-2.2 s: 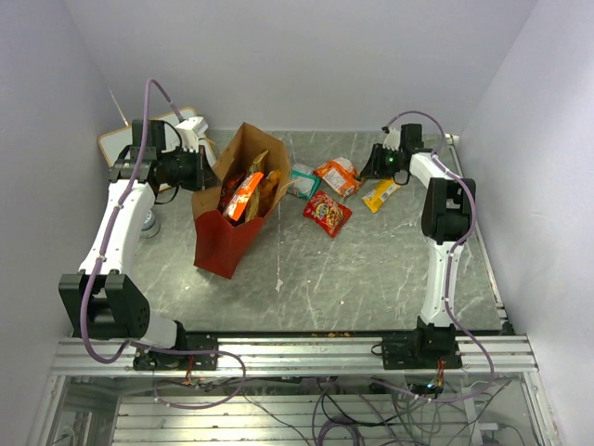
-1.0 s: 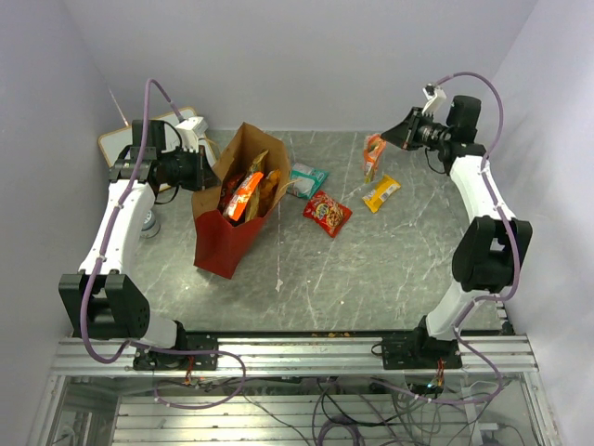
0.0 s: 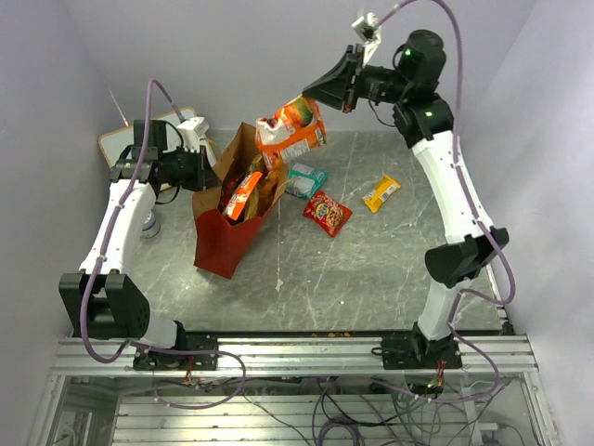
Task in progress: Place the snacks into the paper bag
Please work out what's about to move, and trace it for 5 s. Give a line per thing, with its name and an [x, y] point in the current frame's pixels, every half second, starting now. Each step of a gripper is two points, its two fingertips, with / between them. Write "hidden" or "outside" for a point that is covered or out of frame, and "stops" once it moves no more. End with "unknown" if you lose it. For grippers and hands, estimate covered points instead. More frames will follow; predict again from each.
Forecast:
orange and white snack bag: [291, 132] [267, 145] [258, 154] [253, 170] [253, 187] [254, 182] [257, 181] [259, 175] [259, 162] [253, 173] [253, 178]
robot's right gripper: [302, 92]/[302, 91] [266, 112]/[267, 111] [257, 123]/[257, 122] [247, 149]/[247, 148] [236, 173]/[236, 171] [238, 162]/[238, 161] [251, 151]/[252, 150] [256, 142]/[256, 142] [256, 130]/[257, 129] [242, 146]/[248, 141] [266, 134]/[282, 115]

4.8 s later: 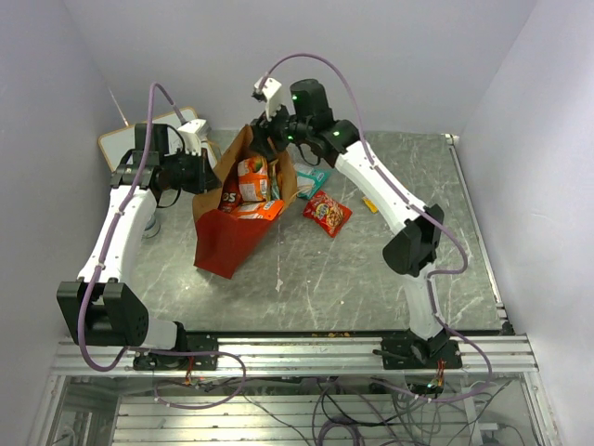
teal snack pouch: [306, 181] [306, 181] [306, 181] [306, 181] [307, 181] [314, 175] [338, 155] [351, 129] [325, 121] [268, 136] [249, 156]
robot's right gripper: [250, 147]/[262, 132] [320, 110]/[340, 94] [333, 150]/[351, 147] [324, 172]/[338, 175] [322, 177]/[330, 180] [324, 174]/[325, 174] [349, 141]/[350, 141] [355, 112]/[355, 112] [325, 85]/[326, 85] [264, 115]/[264, 115] [244, 139]/[245, 138]

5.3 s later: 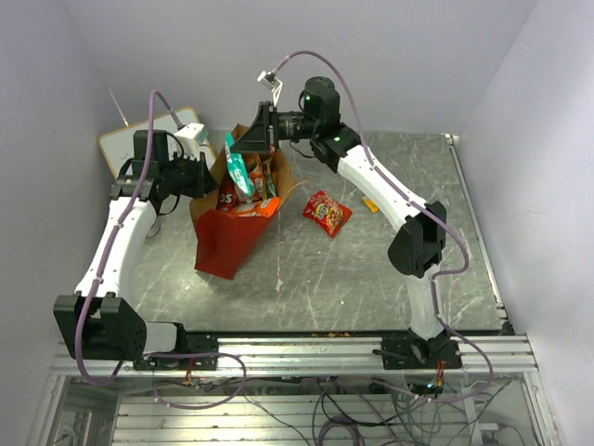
teal snack pouch: [239, 167] [247, 170] [244, 178] [245, 180] [246, 182] stops
robot's right gripper: [231, 149]/[231, 149] [249, 144]/[249, 144] [248, 156]/[249, 156] [246, 166]/[247, 165] [251, 162]/[256, 159] [248, 149]/[261, 139] [312, 107]/[330, 94] [354, 163]/[372, 155] [348, 204]/[360, 192] [342, 218]/[351, 206] [341, 220]/[346, 210]

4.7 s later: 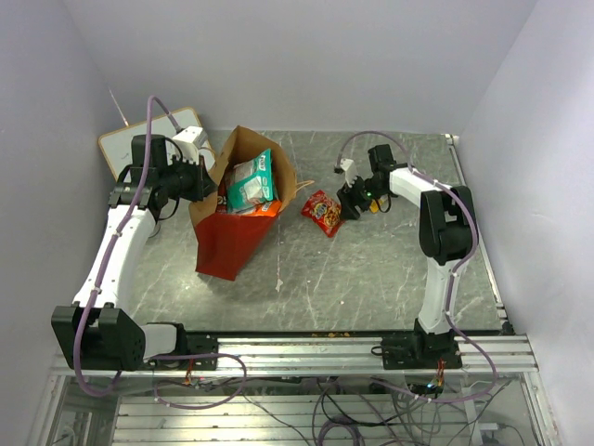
red snack packet: [324, 213] [320, 211] [317, 210] [315, 210] [315, 206] [325, 198] [332, 156] [311, 124] [256, 165] [239, 193] [235, 211]
robot's right gripper: [340, 219]/[348, 207] [342, 217]/[343, 214] [340, 223]/[345, 213] [330, 221]/[335, 208] [330, 216]/[331, 213] [342, 210]/[343, 208] [351, 165]/[352, 162] [322, 133]/[324, 130] [266, 185]/[267, 181] [263, 202]/[264, 199] [251, 217]/[257, 203]

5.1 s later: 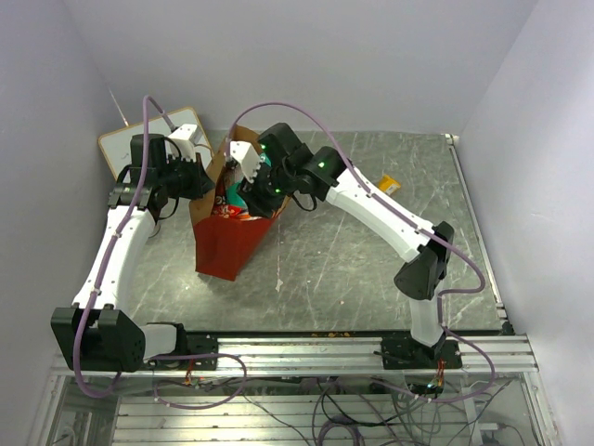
yellow snack bar: [381, 192] [381, 192] [381, 192] [381, 192] [381, 192] [380, 192] [380, 193] [381, 196] [379, 193] [361, 184] [343, 174]
robot's right gripper: [251, 214]/[257, 200] [258, 179]/[267, 162] [336, 127]/[351, 117] [392, 155]/[407, 153] [402, 172]/[414, 176] [395, 181]/[403, 187] [392, 185]/[396, 189] [393, 187]/[393, 188] [395, 181]/[395, 181] [376, 178]/[377, 178] [350, 163]/[351, 163]

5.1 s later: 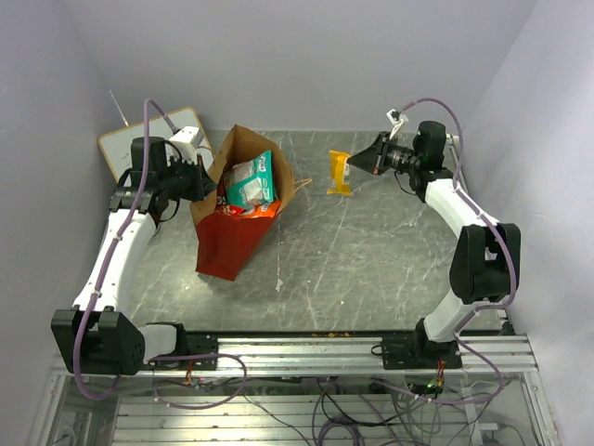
teal snack pouch: [249, 182] [249, 181] [249, 182] [250, 182] [250, 183] [250, 182] [250, 181] [249, 180] [242, 180] [238, 180] [235, 179]
red snack packet: [233, 215] [233, 215] [233, 215] [233, 215] [233, 215] [231, 215] [229, 216] [226, 216] [219, 215] stops
yellow snack bar: [340, 173] [325, 136] [278, 136] [261, 153] [250, 171] [241, 182] [235, 185] [229, 187] [218, 189] [212, 190] [209, 190]
red and brown paper bag: [239, 201] [239, 201] [239, 201] [239, 201] [239, 201] [237, 200] [236, 200] [234, 200] [226, 200] [223, 201] [220, 202]
robot's left gripper: [217, 185]/[217, 185] [217, 186]/[217, 186] [217, 186]/[217, 186] [217, 186]/[217, 186] [217, 186]/[217, 186] [217, 186]/[217, 186] [214, 185]/[214, 185] [209, 180]/[209, 180] [187, 173]/[194, 174] [187, 173]/[200, 175] [186, 162]/[208, 165]
robot's right gripper: [348, 160]/[349, 160] [338, 117]/[339, 117] [288, 119]/[288, 118] [248, 146]/[248, 145] [252, 156]/[253, 156] [256, 153]/[261, 152] [257, 145]/[263, 142] [293, 128]/[302, 122] [299, 149]/[308, 142] [284, 188]/[289, 182] [258, 202]/[260, 199]

